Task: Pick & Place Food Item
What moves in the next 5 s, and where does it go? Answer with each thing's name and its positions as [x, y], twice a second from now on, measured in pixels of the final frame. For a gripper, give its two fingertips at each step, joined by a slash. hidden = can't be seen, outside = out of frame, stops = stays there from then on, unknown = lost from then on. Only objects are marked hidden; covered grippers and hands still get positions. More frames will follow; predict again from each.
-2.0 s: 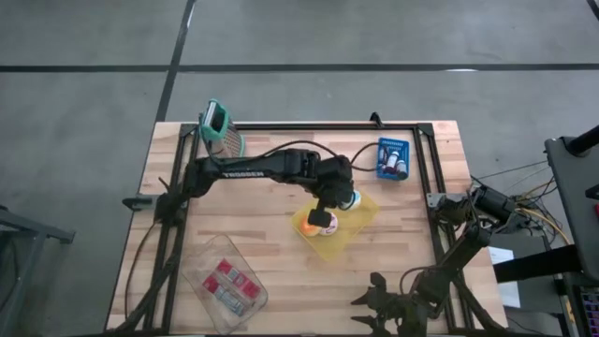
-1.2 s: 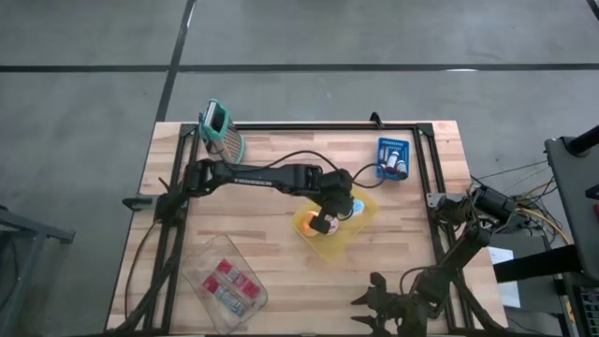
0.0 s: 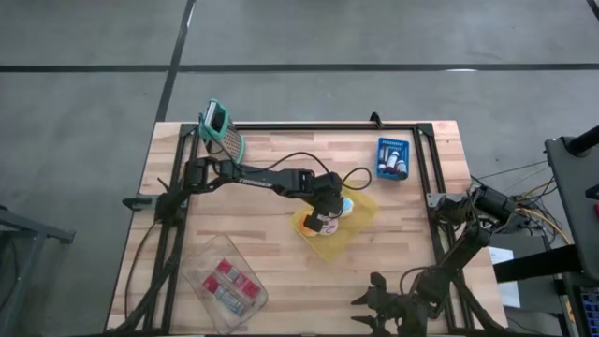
robot's left gripper: [335, 209]/[335, 210] [335, 210]/[334, 213] [336, 209]/[333, 216] [338, 208]/[334, 216] [342, 205]/[338, 213] [344, 195]/[340, 205] [329, 190]/[326, 200] [318, 188]/[317, 199] [285, 194]/[284, 205] [250, 196]/[250, 207] [234, 200]/[234, 211]

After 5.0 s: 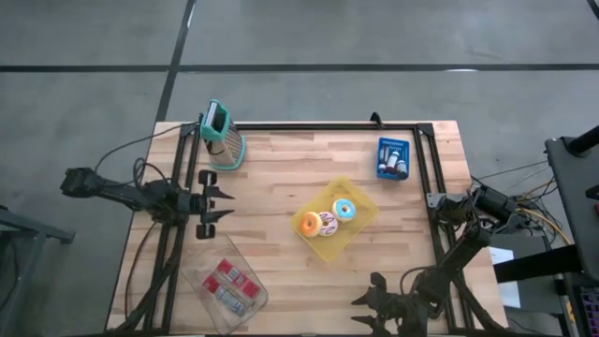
robot's left gripper: [234, 200]/[234, 211] [228, 198]/[228, 208] [230, 188]/[232, 198] stops
robot's right gripper: [351, 318]/[351, 304] [351, 318]/[351, 304] [351, 318]/[351, 304] [351, 318]/[351, 304] outside/[354, 328] outside/[354, 330] [346, 333]/[343, 317] [318, 301]/[319, 284] [337, 272]/[335, 256] [370, 223]/[369, 209] [386, 211]/[385, 199]

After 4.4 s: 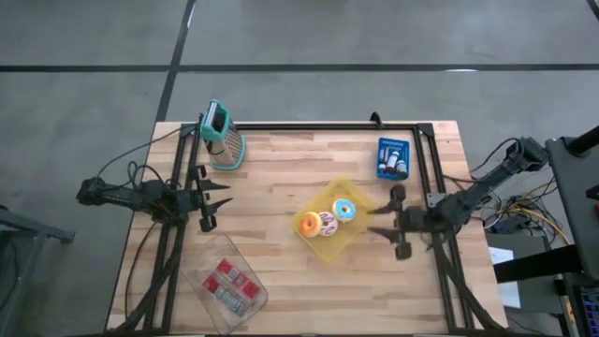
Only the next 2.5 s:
robot's right gripper: [364, 231]/[363, 216] [384, 212]/[384, 199] stops

